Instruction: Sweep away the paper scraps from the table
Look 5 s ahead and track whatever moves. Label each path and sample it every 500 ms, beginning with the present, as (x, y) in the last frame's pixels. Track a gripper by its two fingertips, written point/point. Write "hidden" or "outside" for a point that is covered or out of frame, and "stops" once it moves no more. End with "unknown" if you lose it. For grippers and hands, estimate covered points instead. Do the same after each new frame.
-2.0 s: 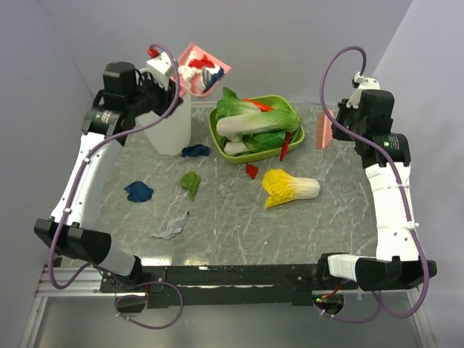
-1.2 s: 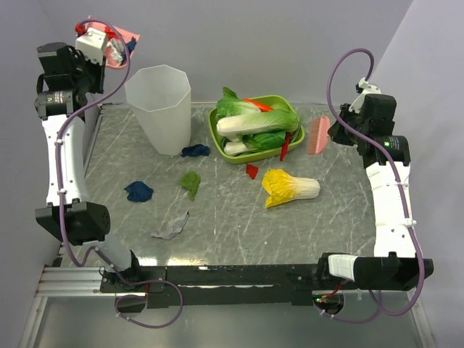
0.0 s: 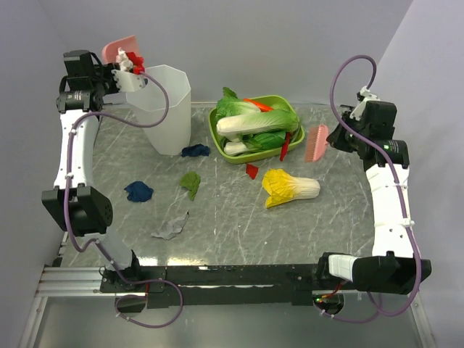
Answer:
pink dustpan: (122, 58) (126, 59) (139, 50) (195, 84) (190, 115) (185, 100) (185, 99) (183, 94) (179, 88) (176, 86) (176, 86)
pink hand brush: (319, 142) (320, 143) (318, 142) (298, 142) (264, 164) hidden (235, 175) (221, 167) hidden hidden (200, 167)
green paper scrap: (191, 184) (191, 184) (191, 184) (191, 184) (191, 184) (191, 184) (191, 184) (191, 184) (191, 184) (191, 185) (192, 196)
small red paper scrap: (252, 171) (252, 171) (252, 171) (252, 171) (252, 171) hidden hidden (241, 181) stops
crumpled red paper scrap: (136, 62) (170, 100) hidden hidden hidden hidden hidden hidden hidden hidden hidden
robot's left gripper: (99, 69)/(102, 76) (100, 64)/(102, 71) (106, 54)/(111, 61) (173, 115)/(178, 122) (165, 135)/(171, 140) (163, 128)/(169, 132) (164, 127)/(170, 131) (162, 120)/(168, 124) (157, 116)/(163, 121) stops
robot's right gripper: (329, 138)/(330, 138) (331, 139)/(333, 139) (331, 139)/(332, 140) (297, 135)/(298, 134) (261, 165)/(261, 164) (244, 167)/(244, 165) (233, 174)/(234, 173) (215, 160)/(216, 159) (197, 154)/(197, 153) (199, 161)/(199, 160) (213, 169)/(213, 168)

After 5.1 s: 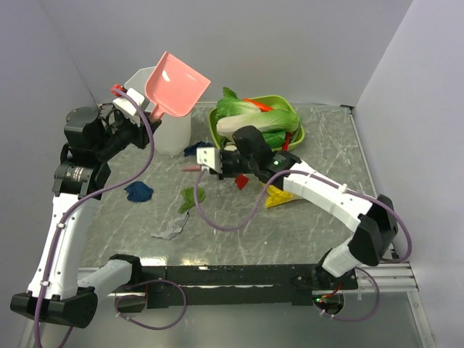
pink dustpan: (176, 86) (176, 86) (175, 87) (178, 88) (178, 89) (178, 89) (180, 90) (181, 91) (179, 91) (168, 92) (168, 111)
pink hand brush: (200, 167) (194, 155) (198, 154) (196, 153) (199, 151) (194, 171) (191, 185) (235, 191) (222, 169) (201, 153) hidden
long dark blue paper scrap: (196, 149) (196, 147) (198, 143) (198, 141) (199, 141) (198, 172) (199, 170) (199, 170) (200, 170) (202, 167) hidden
green paper scrap: (192, 198) (192, 198) (192, 198) (192, 198) (192, 198) (192, 198) (195, 199) (231, 201) (236, 202) stops
robot's left gripper: (154, 115)/(161, 120) (154, 116)/(161, 120) (154, 116)/(160, 121) (156, 117)/(162, 122) (156, 117)/(162, 122) (156, 118)/(161, 122) (156, 118)/(162, 122) (158, 118)/(164, 123) (157, 119)/(162, 124) (147, 119)/(154, 123) (144, 131)/(150, 135)
robot's right gripper: (211, 167)/(211, 166) (198, 157)/(198, 156) (202, 163)/(201, 162) (199, 154)/(199, 153) (202, 154)/(201, 153) (203, 166)/(203, 164) (195, 177)/(196, 176) (239, 188)/(239, 187) (229, 164)/(229, 163) (198, 154)/(198, 153) (228, 186)/(228, 185)

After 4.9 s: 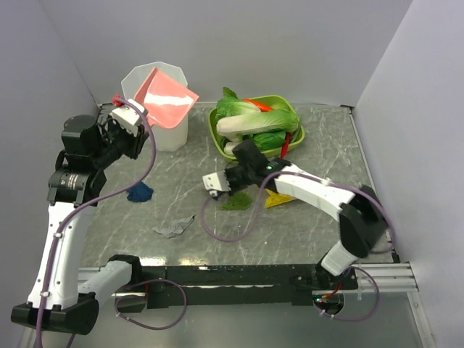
pink dustpan: (165, 100) (186, 167) (190, 198) (196, 200) (205, 200) (209, 200) (208, 200) (210, 197) (210, 198) (214, 199) (215, 198)
pink hand brush: hidden (239, 174) (252, 194) (253, 190) (240, 190) (240, 184) (243, 178) (228, 187) (231, 184) (232, 182) (241, 176)
long dark blue paper scrap: hidden (228, 194) (228, 194) (227, 193) (220, 189) (220, 185) (224, 183) hidden (211, 193) (214, 192) (217, 190)
green paper scrap: (236, 202) (241, 204) (240, 204) (239, 204) (223, 203) (217, 203) (217, 203) (209, 200) (221, 206) (234, 203) (236, 201)
small red paper scrap: hidden (243, 183) (243, 182) (243, 182) (243, 185) (244, 186) (244, 186) hidden (220, 192) hidden hidden
robot's left gripper: (143, 127)/(150, 132) (161, 175)/(163, 181) (167, 192)/(167, 197) (175, 193)/(175, 199) (181, 196)/(181, 202) (184, 198)/(186, 204) (180, 198)/(182, 204) (183, 196)/(184, 201) (185, 198)/(187, 204) (189, 201)/(190, 206) (189, 200)/(191, 205)
robot's right gripper: (223, 183)/(223, 181) (247, 174)/(248, 172) (256, 187)/(257, 186) (255, 181)/(256, 181) (243, 180)/(245, 180) (237, 178)/(238, 177) (251, 166)/(253, 165) (228, 178)/(229, 178) (232, 175)/(233, 174) (235, 172)/(236, 171) (251, 162)/(252, 162)

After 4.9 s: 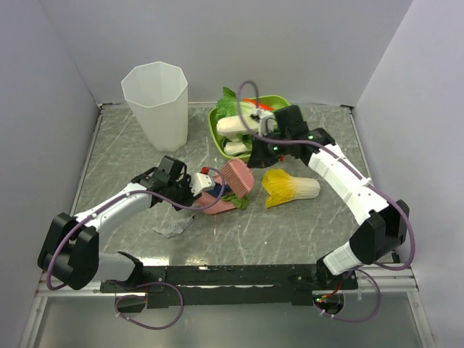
pink dustpan: (215, 197) (213, 201) (210, 205) (213, 206) (217, 205) (217, 199) (217, 184) (216, 140) (192, 91) (139, 67) (114, 52)
pink hand brush: (240, 175) (244, 181) (248, 186) (240, 188) (237, 185) (239, 175) (264, 139) (314, 122) (354, 146) (347, 160) (343, 167)
long dark blue paper scrap: (218, 189) (216, 194) (214, 198) (208, 204) (207, 206) (208, 200) (208, 187) (207, 148) (186, 102) (142, 81) (120, 67)
green paper scrap: (236, 201) (236, 203) (235, 205) (228, 208) (227, 208) (229, 200) (231, 185) (230, 140) (209, 88) (157, 67) (135, 59)
small red paper scrap: hidden hidden (230, 196) (221, 200) (219, 203) (219, 196) (220, 181) (217, 138) (206, 95) hidden hidden
robot's left gripper: (190, 199)/(192, 205) (186, 204)/(187, 209) (183, 206)/(184, 211) (186, 207)/(187, 212) (191, 207)/(192, 212) (191, 203)/(193, 208) (190, 197)/(192, 202) (191, 153)/(194, 158) (172, 104)/(177, 108) (113, 82)/(120, 85) (93, 70)/(99, 76)
robot's right gripper: (248, 165)/(249, 165) (258, 158)/(259, 158) (254, 174)/(255, 174) (240, 176)/(241, 176) (239, 176)/(240, 176) (242, 171)/(243, 171) (267, 131)/(268, 131) (327, 111)/(328, 112) (361, 146)/(363, 147) (357, 159)/(358, 159) (353, 161)/(354, 162)

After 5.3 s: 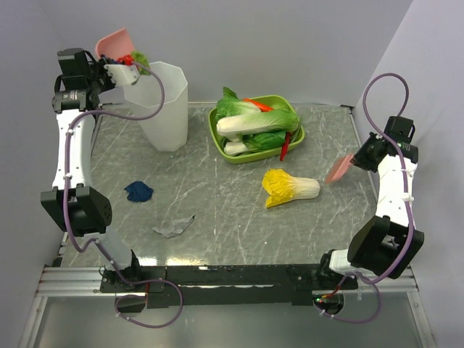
pink dustpan: (116, 50) (129, 61) (118, 43) (104, 83) (112, 137) (114, 152) (112, 153) (107, 149) (100, 149) (102, 153) (124, 166)
pink hand brush: (341, 167) (338, 169) (330, 164) (267, 137) (182, 190) (180, 211) (197, 202) (189, 180) (157, 181) (163, 195) (199, 197)
long dark blue paper scrap: (120, 64) (152, 88) hidden hidden hidden hidden hidden hidden hidden hidden hidden
round dark blue paper scrap: (138, 191) (138, 191) (138, 191) (138, 191) (138, 191) (138, 191) (138, 191) (138, 191) (138, 191) (148, 195) (185, 197)
long grey paper scrap: (175, 227) (175, 227) (175, 227) (175, 227) (175, 227) (175, 227) (190, 213) (208, 197) (209, 197) (209, 197) (226, 200)
robot's left gripper: (95, 68)/(98, 75) (106, 69)/(107, 75) (91, 52)/(95, 58) (95, 119)/(103, 121) (101, 163)/(108, 163) (103, 180)/(111, 179) (104, 181)/(111, 180) (102, 178)/(109, 177) (92, 174)/(99, 172) (93, 177)/(100, 175) (108, 185)/(115, 185)
robot's right gripper: (353, 161)/(354, 162) (350, 163)/(351, 164) (350, 159)/(351, 160) (270, 129)/(272, 128) (190, 178)/(190, 177) (178, 200)/(178, 199) (210, 185)/(211, 184) (200, 169)/(201, 168) (158, 168)/(159, 168) (166, 184)/(167, 184) (210, 182)/(211, 182)

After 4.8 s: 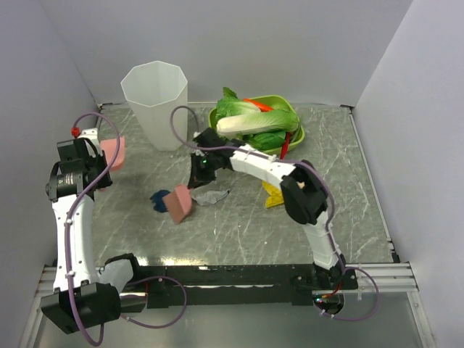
pink dustpan: (108, 155) (145, 180) (175, 205) (191, 209) (197, 207) (202, 206) (204, 205) (204, 204) (200, 201) (200, 200) (197, 198)
pink hand brush: (179, 202) (225, 192) (246, 182) (252, 178) (233, 181) (225, 187) (224, 190) (222, 194) (221, 197) (225, 199) (230, 201)
round dark blue paper scrap: (162, 201) (213, 193) (230, 194) (236, 191) (219, 198) (211, 205) (208, 207) (205, 208) (202, 205) (206, 204) (212, 202)
long grey paper scrap: (210, 197) (244, 203) (247, 205) (247, 205) (243, 202) stops
robot's left gripper: (100, 179)/(107, 178) (125, 193)/(130, 196) (149, 207)/(151, 212) (168, 209)/(169, 215) (173, 208)/(174, 214) (176, 204)/(180, 216) (169, 208)/(175, 222) (169, 207)/(173, 218) (172, 210)/(174, 215) stops
robot's right gripper: (190, 187)/(191, 188) (231, 179)/(232, 179) (253, 175)/(254, 174) (256, 170)/(257, 170) (235, 171)/(236, 171) (228, 177)/(229, 177) (228, 180)/(229, 180) (226, 182)/(227, 182) (225, 185)/(226, 184) (229, 187)/(230, 186) (234, 189)/(235, 189)

